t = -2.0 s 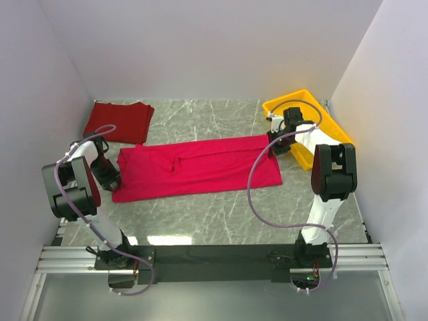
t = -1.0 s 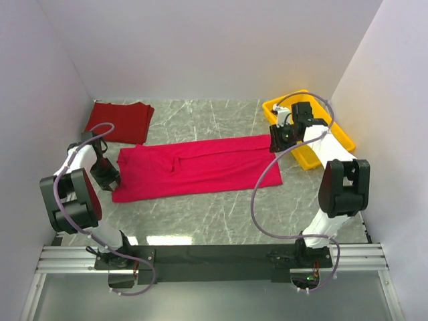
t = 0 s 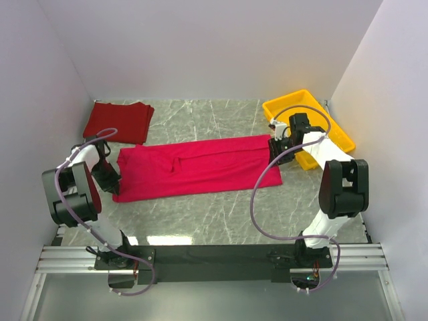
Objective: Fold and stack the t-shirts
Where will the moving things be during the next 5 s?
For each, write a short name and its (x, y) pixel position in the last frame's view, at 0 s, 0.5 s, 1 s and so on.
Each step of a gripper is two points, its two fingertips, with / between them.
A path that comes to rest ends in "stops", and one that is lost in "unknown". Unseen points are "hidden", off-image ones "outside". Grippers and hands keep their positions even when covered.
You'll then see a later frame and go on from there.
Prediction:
bright pink t-shirt: (197, 168) (197, 168) (197, 168) (198, 169) (200, 172) (201, 175) (202, 175) stops
robot's left gripper: (118, 194)/(118, 194) (119, 192)/(119, 192) (120, 192)/(120, 192) (117, 188)/(117, 188) (119, 199)/(119, 199) (120, 201)/(120, 201) (122, 201)/(122, 201) (117, 198)/(117, 198) (119, 203)/(119, 203) (121, 206)/(121, 206) (100, 192)/(108, 185)
robot's right gripper: (269, 166)/(273, 165) (272, 174)/(277, 173) (274, 177)/(278, 176) (278, 176)/(278, 176) (282, 184)/(282, 184) (282, 184)/(285, 184) (282, 185)/(284, 185) (290, 185)/(290, 185) (290, 194)/(290, 194) (291, 196)/(291, 196) (293, 192)/(298, 191)

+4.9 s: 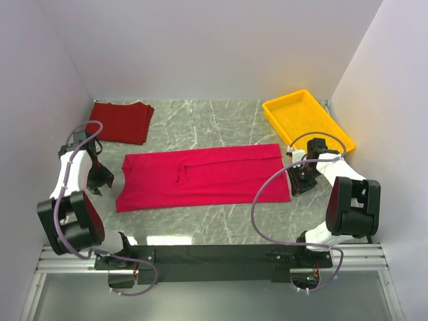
robot's left gripper: (101, 195)/(109, 188) (117, 174)/(125, 168) (129, 159)/(138, 154) (121, 161)/(132, 156) (127, 161)/(140, 155) (135, 158)/(139, 156) (136, 158)/(137, 157) (121, 150)/(132, 145) (128, 156)/(135, 153) (133, 155)/(133, 155) (138, 133)/(138, 133)
robot's right gripper: (293, 194)/(298, 193) (280, 181)/(284, 180) (272, 177)/(276, 175) stops

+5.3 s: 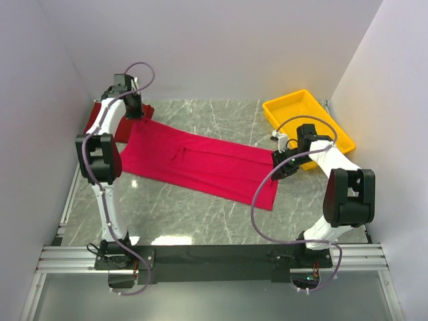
bright pink t-shirt: (198, 165) (198, 165) (198, 165) (198, 165) (198, 165) (198, 165) (200, 171) (206, 187) (210, 199) stops
robot's left gripper: (142, 119)/(142, 119) (140, 117)/(148, 116) (98, 119)/(118, 108) (104, 172)/(122, 157) (104, 175)/(121, 159) (105, 177)/(122, 160) (106, 177)/(122, 161) (109, 180)/(126, 163) (113, 180)/(128, 163) (118, 183)/(132, 165) (119, 183)/(132, 165)
robot's right gripper: (271, 179)/(275, 177) (271, 177)/(275, 175) (248, 191)/(248, 183) (232, 201)/(232, 192) (222, 200)/(222, 191) (217, 200)/(218, 191) (216, 197)/(216, 197) (213, 235)/(211, 227) (189, 152)/(195, 147) (191, 155)/(199, 153) (188, 155)/(195, 154)

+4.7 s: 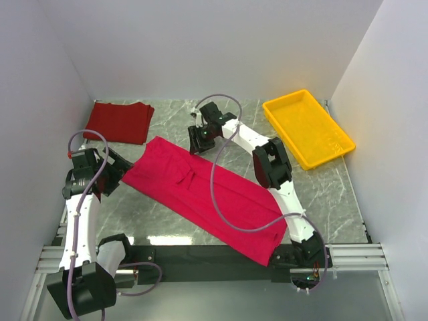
bright pink t-shirt: (210, 199) (210, 199) (216, 190) (225, 180) (231, 172) (232, 171) (232, 171) (232, 171) (223, 166) (217, 162) (217, 162)
robot's left gripper: (118, 183)/(132, 165) (119, 184)/(133, 166) (120, 184)/(133, 166) (125, 180)/(137, 163) (138, 178)/(150, 163) (162, 167)/(174, 155) (173, 139)/(180, 132) (178, 129)/(179, 129) (169, 125)/(169, 125) (158, 123)/(167, 116) (145, 133)/(159, 126)
robot's right gripper: (190, 155)/(198, 153) (188, 157)/(193, 156) (194, 154)/(194, 154) (225, 135)/(225, 135) (233, 131)/(233, 131) (236, 129)/(245, 129) (247, 126)/(257, 123) (252, 138)/(262, 136) (254, 137)/(264, 134) (256, 147)/(265, 141) (250, 185)/(252, 178)

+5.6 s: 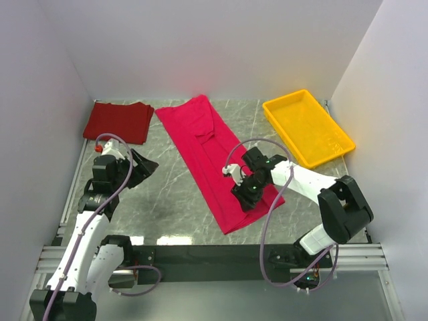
robot's left gripper: (144, 173)/(157, 164) (144, 177)/(157, 168) (145, 178)/(158, 169) (152, 177)/(163, 169) (184, 196)/(195, 191) (208, 225)/(220, 220) (216, 233)/(226, 224) (231, 239)/(239, 231) (222, 239)/(232, 230) (220, 235)/(230, 225) (211, 231)/(224, 222)
robot's right gripper: (243, 210)/(247, 203) (244, 212)/(246, 209) (247, 208)/(247, 208) (249, 208)/(249, 208) (261, 188)/(264, 181) (265, 212)/(263, 202) (266, 205)/(266, 195) (268, 202)/(268, 192) (274, 197)/(274, 188) (275, 213)/(272, 201) (275, 219)/(270, 207)

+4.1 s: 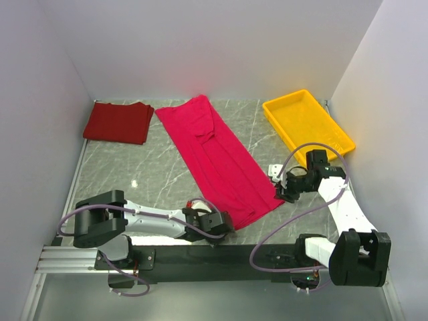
robot's left gripper: (223, 239)/(232, 230) (215, 234)/(226, 224) (212, 230)/(226, 222) (216, 215)/(232, 222) (236, 216)/(243, 230) (239, 220)/(246, 233) (240, 220)/(244, 226) (242, 224)/(242, 224) (238, 223)/(238, 223) (239, 226)/(239, 226) (238, 227)/(238, 227)
robot's right gripper: (274, 197)/(274, 188) (273, 218)/(269, 206) (277, 217)/(272, 206) (281, 205)/(277, 195) (279, 197)/(277, 189) (279, 196)/(279, 188) (280, 196)/(279, 188) (282, 201)/(281, 193) (280, 210)/(276, 198) (279, 210)/(274, 200) (275, 205)/(275, 205)

